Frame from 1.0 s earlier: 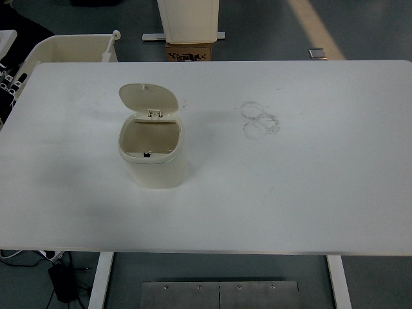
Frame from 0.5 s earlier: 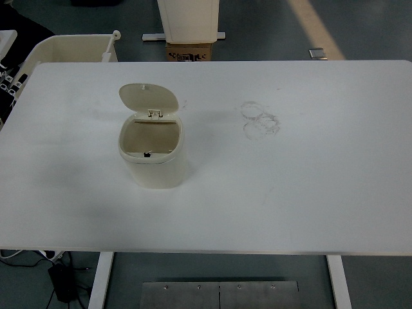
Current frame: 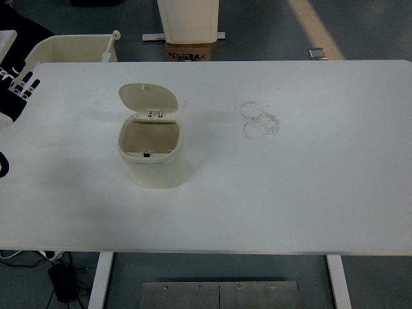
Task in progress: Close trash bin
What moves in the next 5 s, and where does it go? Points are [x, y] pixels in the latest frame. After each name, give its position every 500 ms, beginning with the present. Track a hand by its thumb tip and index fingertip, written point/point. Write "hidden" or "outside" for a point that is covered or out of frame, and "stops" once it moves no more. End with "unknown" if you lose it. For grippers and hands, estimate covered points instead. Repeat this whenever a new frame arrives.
black and white robot hand: [12, 78]/[24, 62] [8, 75]/[20, 60] [7, 77]/[18, 61] [20, 65]/[25, 47] [66, 6]/[55, 1] [117, 10]/[107, 0] [140, 69]/[149, 22] [149, 101]/[169, 52] [141, 128]/[163, 80] [134, 147]/[155, 103] [132, 152]/[151, 110]

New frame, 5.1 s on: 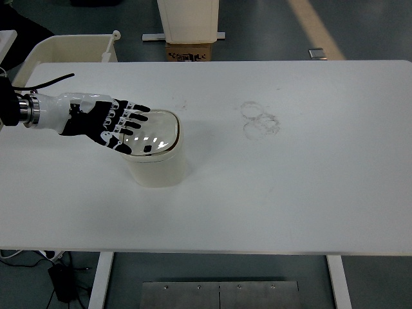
black and white robot hand: [131, 153]/[151, 110] [135, 145]/[155, 102] [154, 145]/[171, 104] [156, 149]/[178, 105] [154, 150]/[176, 107] [153, 152]/[174, 110] [155, 133]/[175, 89] [135, 76]/[146, 33] [88, 14]/[92, 0] [41, 5]/[32, 3] [26, 13]/[13, 8]

